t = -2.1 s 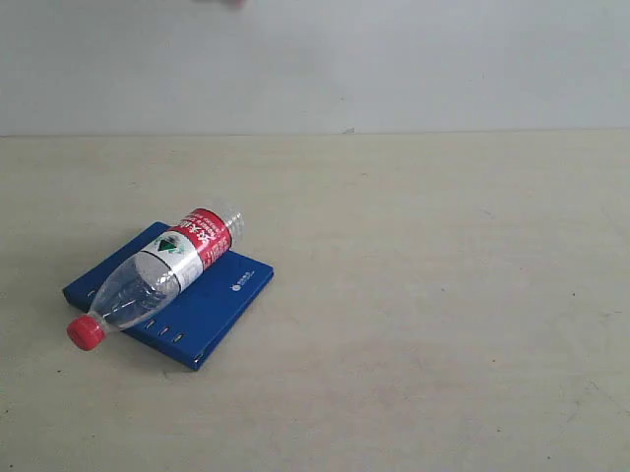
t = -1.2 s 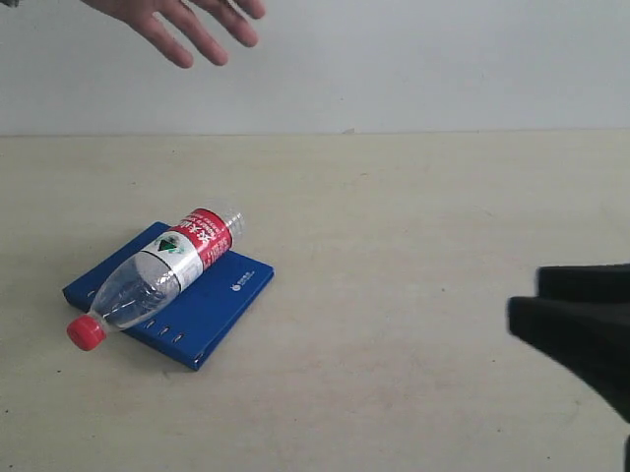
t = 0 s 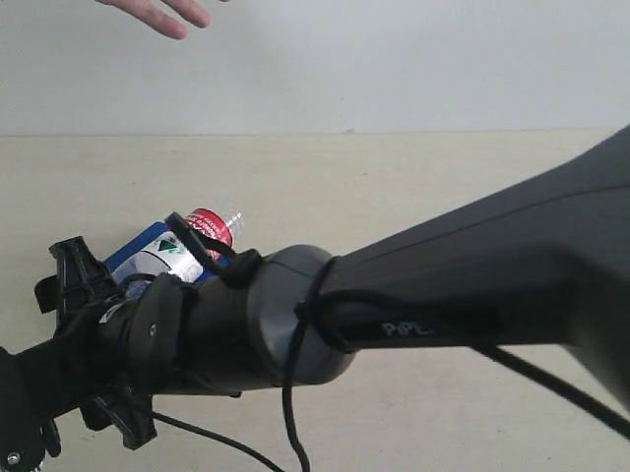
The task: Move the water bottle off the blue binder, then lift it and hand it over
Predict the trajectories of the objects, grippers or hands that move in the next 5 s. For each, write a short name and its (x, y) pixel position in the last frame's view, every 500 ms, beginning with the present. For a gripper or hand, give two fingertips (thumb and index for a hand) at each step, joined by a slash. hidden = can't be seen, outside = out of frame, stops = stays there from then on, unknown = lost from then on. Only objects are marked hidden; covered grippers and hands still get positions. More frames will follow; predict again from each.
clear water bottle with red cap: (160, 272) (165, 262) (182, 242) (311, 192) (504, 151) (553, 155) (536, 165) (532, 167) stops
right gripper: (67, 243)/(128, 300) (89, 256)/(123, 291) (110, 220)/(130, 258) (345, 122)/(310, 148) (441, 93)/(465, 60) (535, 84)/(551, 81) (533, 97)/(552, 108) outside (280, 317)/(294, 248) (250, 383)/(311, 370) (250, 350)/(303, 343)
human hand: (226, 0)/(206, 24) (230, 2)/(209, 28) (230, 11)/(208, 36) (239, 2)/(228, 22) (245, 0)/(239, 14) (242, 0)/(237, 18) (255, 0)/(265, 10) (258, 0)/(275, 24) outside outside outside

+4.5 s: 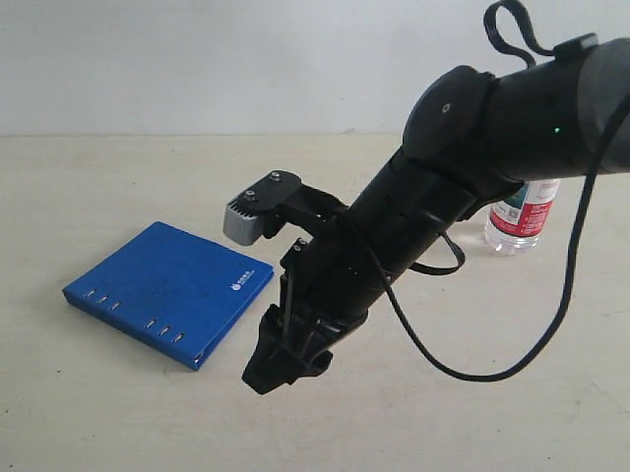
blue binder: (170, 293) (170, 293) (170, 293) (170, 293) (170, 293) (170, 293) (170, 293) (174, 290) (183, 283) (163, 302) (152, 303)
left gripper: outside outside outside outside (87, 230)/(83, 242) (118, 240)/(111, 253) (125, 247)/(116, 258) (133, 255)/(120, 275) (139, 248)/(118, 287) (149, 252)/(123, 290) (131, 251)/(107, 282)
right gripper: (250, 383)/(311, 370) (250, 350)/(303, 343) (250, 321)/(296, 321) (252, 311)/(296, 312) (237, 326)/(282, 326) (246, 298)/(289, 298) (222, 247)/(258, 246) (208, 227)/(242, 224) (234, 241)/(275, 240) (216, 284)/(251, 292) (214, 279)/(250, 289)
human hand: outside outside outside outside outside (199, 0)/(213, 5) (196, 0)/(215, 4) (184, 0)/(203, 0) (178, 0)/(196, 0) (172, 0)/(189, 0) (163, 0)/(181, 0)

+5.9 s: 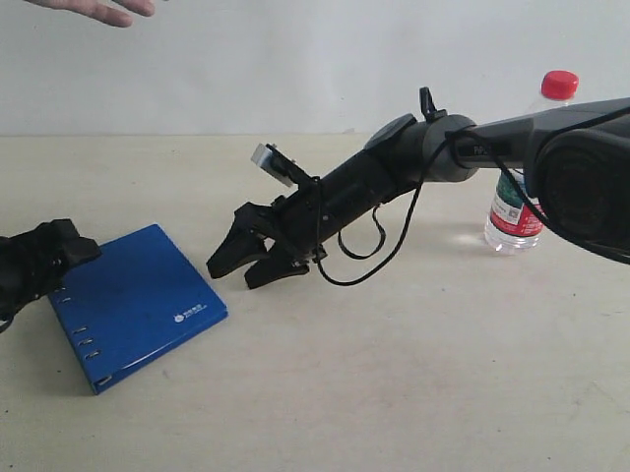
blue binder: (131, 306) (133, 306) (134, 306) (134, 306) (134, 306) (147, 299) (162, 293) (175, 269) (194, 283) (233, 262) (236, 260)
left gripper: (98, 249)/(79, 267) (126, 241)/(109, 271) (140, 244)/(124, 278) (95, 286)/(83, 303) (84, 321)/(69, 328) (115, 302)/(91, 326) (130, 287)/(108, 310) (134, 246)/(120, 264) (167, 245)/(151, 260) (196, 203)/(184, 218) (203, 189)/(188, 210)
right gripper: (211, 270)/(249, 282) (205, 272)/(244, 280) (200, 272)/(239, 277) (195, 268)/(232, 273) (193, 266)/(229, 271) (199, 259)/(238, 267) (214, 282)/(243, 290) (224, 301)/(252, 305) (239, 325)/(265, 325) (245, 343)/(271, 340) (242, 347)/(269, 345)
human hand: (148, 0)/(167, 0) (147, 0)/(166, 0) (145, 0)/(165, 0) (144, 0)/(163, 0) (142, 0)/(160, 2) (135, 0)/(152, 3) (151, 0)/(173, 7) (157, 0)/(181, 7) (151, 0)/(173, 9) (148, 0)/(170, 12) (148, 0)/(170, 17)

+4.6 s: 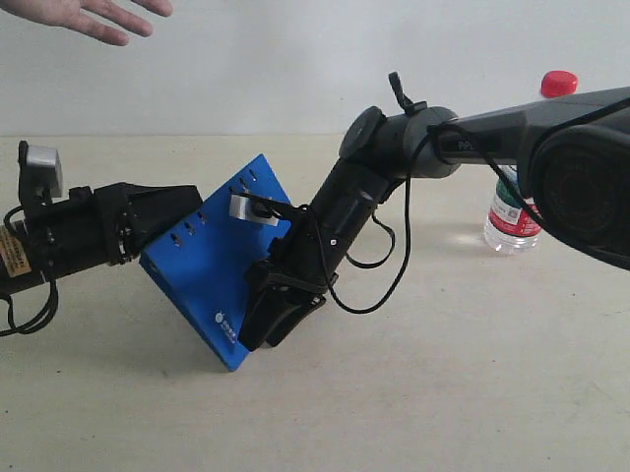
blue binder: (239, 258) (235, 260) (244, 268) (295, 358) (351, 459) (354, 466) (354, 466) (354, 466) (354, 466) (347, 451) (329, 370)
left gripper: (200, 196)/(189, 211) (203, 188)/(187, 210) (208, 181)/(200, 213) (229, 283)/(216, 315) (251, 402)/(232, 432) (257, 383)/(240, 410) (266, 342)/(251, 365) (269, 323)/(255, 348) (271, 313)/(256, 340) (272, 306)/(257, 335) (264, 284)/(245, 313)
right gripper: (245, 345)/(272, 342) (242, 347)/(269, 345) (222, 319)/(248, 314) (241, 257)/(271, 250) (267, 192)/(302, 182) outside outside outside outside outside (307, 467)/(345, 462)

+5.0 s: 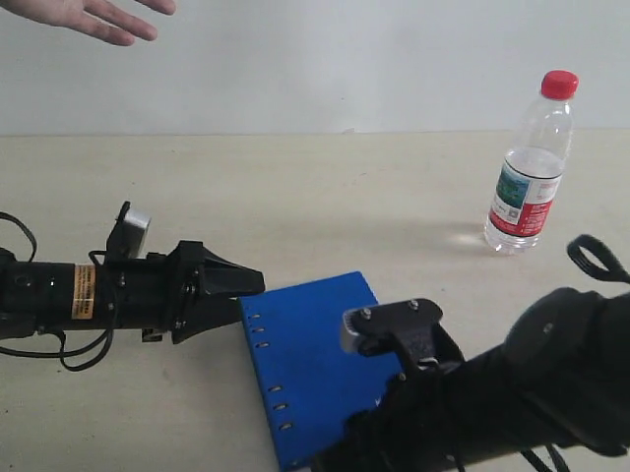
blue binder: (328, 365) (320, 338) (320, 338) (320, 338) (320, 338) (315, 341) (292, 355) (291, 371) (310, 347) (369, 361) (377, 350)
left gripper: (264, 282)/(244, 312) (264, 305)/(240, 333) (263, 308)/(237, 335) (263, 310)/(239, 335) (263, 320)/(245, 334) (263, 324)/(249, 331) (256, 310)/(243, 317) (260, 318)/(247, 325) (266, 312)/(250, 322) (268, 262)/(253, 281) (286, 266)/(271, 282)
right gripper: (307, 467)/(345, 462) (274, 367)/(300, 327) (358, 314)/(350, 275) (352, 321)/(350, 274) (356, 314)/(351, 271) (356, 318)/(354, 285) (341, 367)/(365, 365) (290, 334)/(319, 342) (321, 307)/(343, 311) (379, 327)/(402, 330) (386, 317)/(409, 320)

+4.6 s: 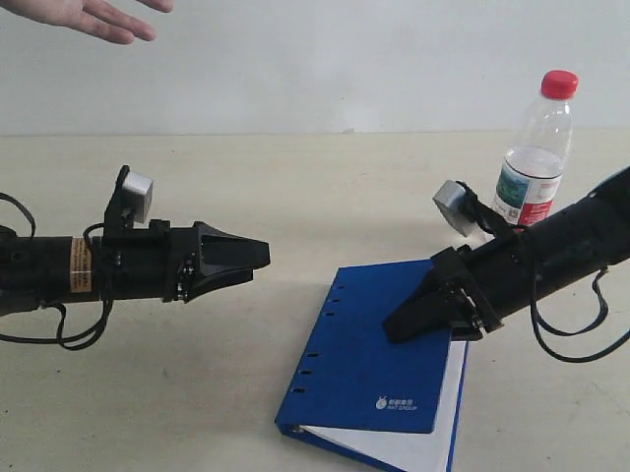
blue binder: (378, 365) (377, 347) (377, 329) (378, 320) (379, 323) (384, 317) (366, 289) (316, 243) (281, 193) (225, 184) (163, 168)
left gripper: (269, 254)/(253, 274) (291, 269)/(275, 284) (313, 284)/(298, 294) (329, 304)/(311, 314) (342, 305)/(321, 319) (371, 278)/(352, 288) (363, 253)/(348, 255) (312, 217)/(300, 214) (281, 180)/(270, 176) (246, 190)/(235, 179) (212, 187)/(199, 171)
right gripper: (387, 331)/(411, 334) (386, 313)/(409, 316) (385, 295)/(407, 298) (384, 285)/(406, 288) (383, 287)/(406, 290) (391, 290)/(413, 293) (416, 323)/(443, 326) (478, 325)/(498, 330) outside outside outside
human hand: (150, 0)/(171, 6) (148, 0)/(170, 6) (147, 0)/(168, 7) (147, 0)/(169, 8) (147, 0)/(169, 9) (146, 0)/(166, 9) (149, 0)/(170, 7) (154, 0)/(176, 2) (161, 0)/(184, 0) (185, 0)/(196, 15) (202, 0)/(203, 30)

